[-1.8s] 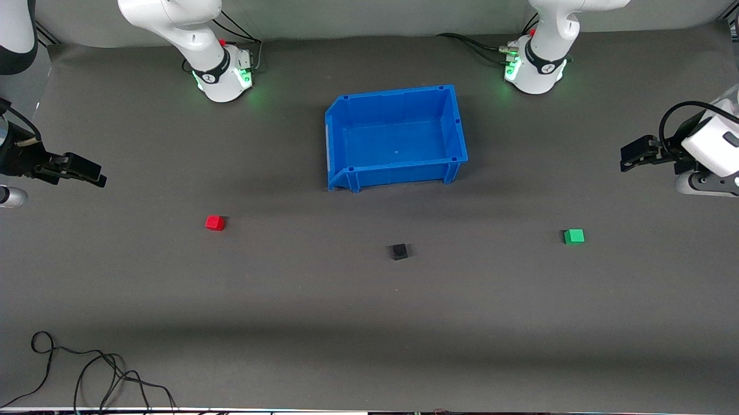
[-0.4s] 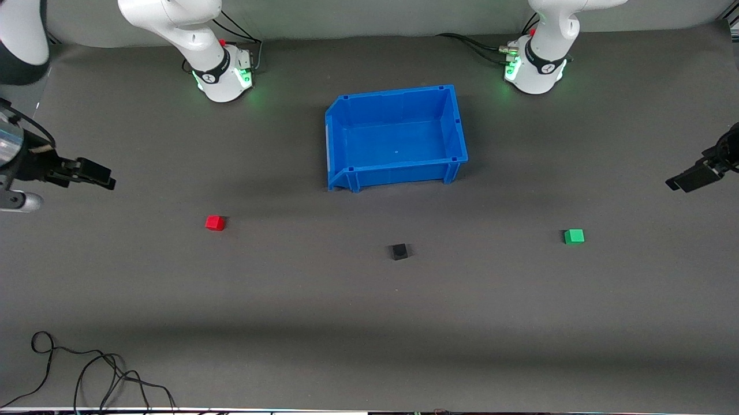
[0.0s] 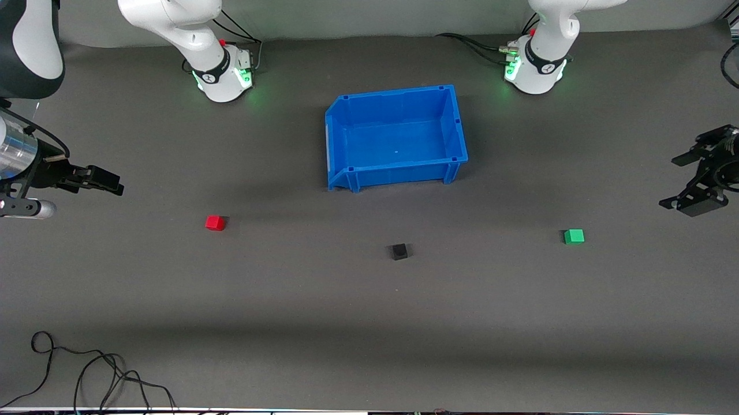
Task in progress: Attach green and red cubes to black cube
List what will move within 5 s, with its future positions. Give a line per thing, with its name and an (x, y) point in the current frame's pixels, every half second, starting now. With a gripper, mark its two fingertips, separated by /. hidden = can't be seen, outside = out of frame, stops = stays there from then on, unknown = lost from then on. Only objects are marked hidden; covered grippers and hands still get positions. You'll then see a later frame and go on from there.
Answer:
robot's left gripper: (663, 203)/(675, 164) (662, 215)/(659, 173) (640, 226)/(632, 186) (630, 230)/(619, 193) (619, 233)/(607, 199) (600, 236)/(591, 204) (592, 244)/(582, 214) (586, 247)/(576, 219) (586, 249)/(576, 221) (581, 246)/(574, 226) (578, 243)/(573, 232)
robot's right gripper: (80, 189)/(121, 191) (84, 194)/(124, 197) (84, 194)/(124, 196) (102, 198)/(140, 201) (147, 218)/(179, 221) (188, 230)/(217, 233) (196, 232)/(224, 235) (199, 225)/(224, 228) (204, 224)/(222, 227) (208, 225)/(219, 226) (207, 226)/(217, 231)

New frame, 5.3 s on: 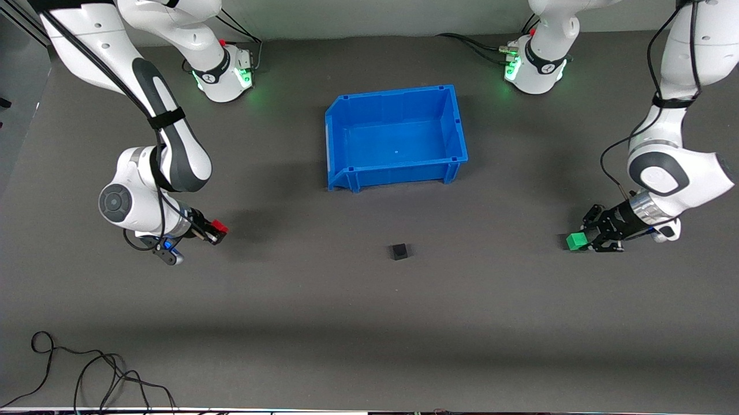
red cube: (218, 229) (245, 239) (300, 249) (340, 253) (361, 254) (365, 254) (370, 254) (375, 254) stops
green cube: (576, 241) (582, 249) (522, 252) (464, 251) (431, 246) (427, 247) (423, 248) (417, 248) (408, 247) stops
robot's left gripper: (581, 249)/(577, 238) (585, 258)/(581, 246) (523, 263)/(520, 251) (465, 261)/(462, 248) (433, 253)/(431, 241) (431, 255)/(429, 244) (427, 257)/(424, 246) (419, 256)/(416, 245) (410, 254)/(408, 243) stops
robot's right gripper: (213, 227)/(222, 235) (244, 236)/(249, 248) (304, 249)/(305, 263) (341, 248)/(341, 262) (362, 250)/(362, 263) (365, 255)/(365, 268) (370, 254)/(370, 267) (376, 250)/(376, 263) (379, 248)/(379, 261) (377, 250)/(377, 263) (376, 246)/(377, 270)

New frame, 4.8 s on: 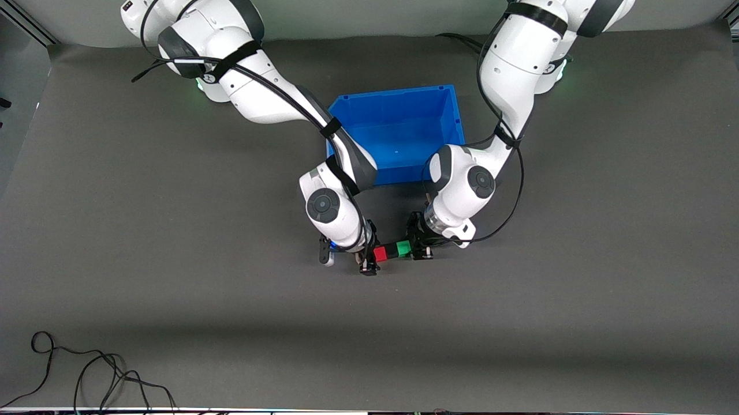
robot's left gripper: (406, 255)/(403, 242) (423, 270)/(416, 241) (480, 266)/(484, 235) (554, 237)/(578, 212) (612, 203)/(652, 193) (640, 183)/(686, 179) (621, 172)/(668, 172) (619, 172)/(666, 172) (621, 170)/(667, 170) stops
robot's right gripper: (377, 246)/(377, 268) (364, 253)/(367, 277) (283, 238)/(294, 266) (170, 191)/(192, 214) (89, 162)/(120, 172) (75, 167)/(107, 172) (73, 167)/(112, 172) (78, 169)/(116, 173) (77, 169)/(116, 174) stops

